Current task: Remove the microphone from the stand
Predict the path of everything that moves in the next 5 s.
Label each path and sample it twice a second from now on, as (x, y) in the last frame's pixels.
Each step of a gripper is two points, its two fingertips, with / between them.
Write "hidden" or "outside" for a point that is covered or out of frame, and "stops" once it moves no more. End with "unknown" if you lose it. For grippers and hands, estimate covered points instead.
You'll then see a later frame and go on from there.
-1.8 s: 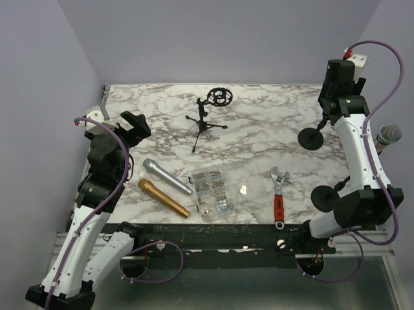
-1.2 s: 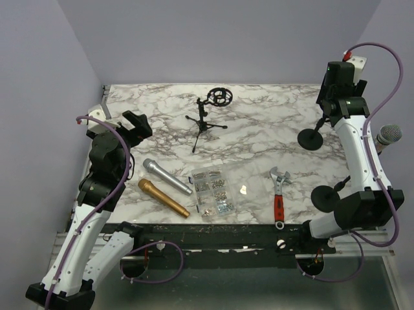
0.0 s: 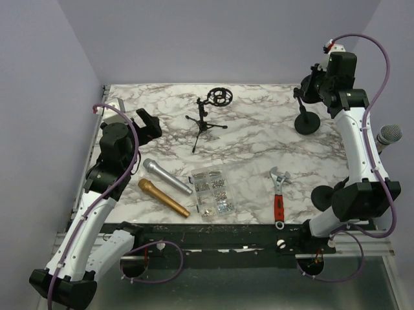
black round-base stand with shock mount: (307, 105) (288, 108) (256, 125) (254, 123) (254, 123) (253, 120) (251, 115) (251, 115) (251, 114) (252, 115) (256, 115)
robot's left gripper: (133, 126)/(156, 118) (147, 123)/(170, 120) (149, 122)/(171, 120) (151, 122)/(173, 120) (151, 122)/(173, 120) (151, 122)/(174, 120) (151, 121)/(174, 120) (151, 121)/(174, 120) (154, 122)/(176, 121) stops
robot's right gripper: (304, 88)/(305, 88) (288, 89)/(288, 89) (273, 109)/(285, 111) (259, 136)/(271, 125) (261, 133)/(269, 120) (264, 125)/(265, 122) (269, 130)/(269, 129) (261, 128)/(270, 116) (256, 123)/(263, 109) (255, 113)/(257, 105) (262, 115)/(262, 111)

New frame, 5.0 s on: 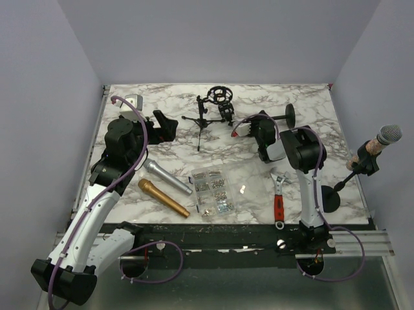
black tripod stand with ring mount: (207, 113) (225, 104) (237, 104) (227, 129) stops
black round-base stand with shock mount: (256, 116) (268, 109) (277, 103) (274, 98) (275, 94) (280, 97) stops
robot's left gripper: (155, 122)/(177, 121) (153, 122)/(176, 121) (159, 120)/(180, 121) (194, 131)/(208, 131) (196, 131)/(209, 133) (196, 130)/(209, 132) (196, 129)/(209, 132) (194, 127)/(207, 131) (185, 114)/(201, 118) (181, 118)/(197, 122) (180, 117)/(195, 120)
robot's right gripper: (261, 115)/(262, 111) (275, 109)/(279, 105) (275, 110)/(280, 107) (265, 102)/(271, 100) (260, 94)/(265, 92) (265, 103)/(276, 101) (271, 114)/(293, 112) (265, 128)/(286, 121) (237, 125)/(243, 105) (226, 136)/(222, 117) (221, 131)/(214, 114)

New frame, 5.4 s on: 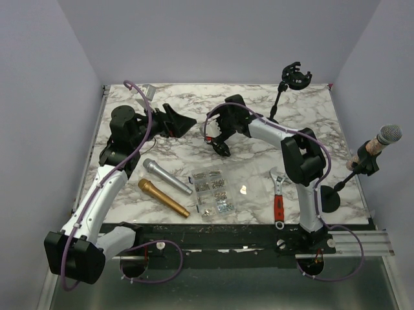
black tripod stand with ring mount: (225, 128) (222, 123) (216, 121) (214, 122) (216, 124) (214, 125) (202, 117) (198, 103) (199, 115) stops
robot's right gripper: (220, 130)/(213, 113) (217, 123)/(214, 111) (213, 124)/(214, 112) (212, 125)/(213, 109) (214, 122)/(208, 109) (207, 119)/(205, 114) (201, 109)/(202, 106) (195, 112)/(197, 110) (194, 124)/(208, 114) (213, 123)/(232, 113) (253, 94)/(276, 96)

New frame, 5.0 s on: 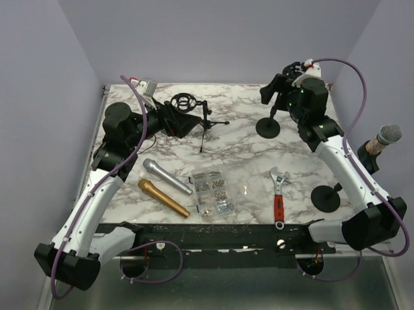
black round-base stand with shock mount: (282, 99) (282, 99) (282, 99) (282, 99) (282, 99) (282, 99) (279, 106) (278, 109) stops
robot's left gripper: (184, 111)/(200, 116) (179, 106)/(197, 117) (181, 110)/(199, 124) (181, 110)/(199, 124) (182, 110)/(200, 124) (182, 110)/(200, 124) (183, 111)/(201, 123) (184, 111)/(202, 124) (185, 111)/(202, 123) (187, 113)/(204, 125) (193, 116)/(209, 130)
robot's right gripper: (260, 90)/(282, 94) (279, 82)/(292, 97) (282, 81)/(290, 99) (286, 80)/(293, 96) (285, 82)/(290, 95) (284, 83)/(288, 95) (280, 96)/(285, 107) (277, 100)/(288, 114) (274, 109)/(294, 118) (299, 113)/(324, 122) (345, 129)/(371, 148)

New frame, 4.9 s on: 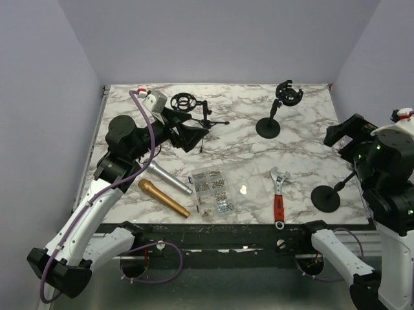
black round-base stand with clip: (345, 180) (345, 180) (345, 180) (345, 180) (332, 150) (291, 132) (257, 120) (251, 115) (246, 120) stops
glittery microphone with silver mesh head: (376, 146) (376, 146) hidden hidden (354, 107) (310, 92) (264, 82) (257, 74) hidden (250, 82) (250, 82)
robot's left gripper: (192, 115)/(208, 129) (197, 118)/(212, 134) (197, 120)/(213, 136) (198, 121)/(214, 137) (200, 122)/(217, 137) (205, 126)/(221, 141) (202, 125)/(219, 140) (201, 125)/(219, 139) (200, 125)/(219, 138) (205, 127)/(223, 139) (220, 93)/(240, 101)
robot's right gripper: (331, 127)/(357, 142) (365, 138)/(391, 160) (363, 132)/(386, 151) (373, 138)/(382, 147) (357, 111)/(369, 117) (303, 87)/(314, 88) (252, 80)/(263, 80) (247, 74)/(258, 75) (246, 78)/(259, 82) (245, 81)/(273, 84) (260, 105)/(283, 102)

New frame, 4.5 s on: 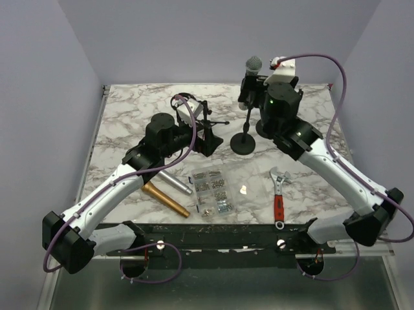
glittery microphone with silver mesh head: (250, 82) (250, 82) (250, 82) (250, 82) (250, 81) (249, 81) (248, 75) (236, 51) (187, 58) (143, 118) (145, 126)
robot's left gripper: (205, 127)/(223, 139) (220, 92)/(240, 100) (234, 61)/(255, 71) (247, 53)/(266, 62) (252, 61)/(263, 66) (253, 61)/(263, 67) (251, 65)/(261, 70) (248, 37)/(261, 44) (193, 27)/(211, 35) (141, 92)/(156, 93) (137, 107)/(148, 103)
robot's right gripper: (245, 82)/(274, 84) (260, 106)/(282, 102) (255, 107)/(275, 100) (255, 106)/(275, 100) (251, 104)/(271, 97) (238, 102)/(258, 95) (247, 98)/(253, 96) (245, 98)/(254, 96) (244, 97)/(254, 94) (244, 98)/(255, 95) (243, 101)/(255, 98)

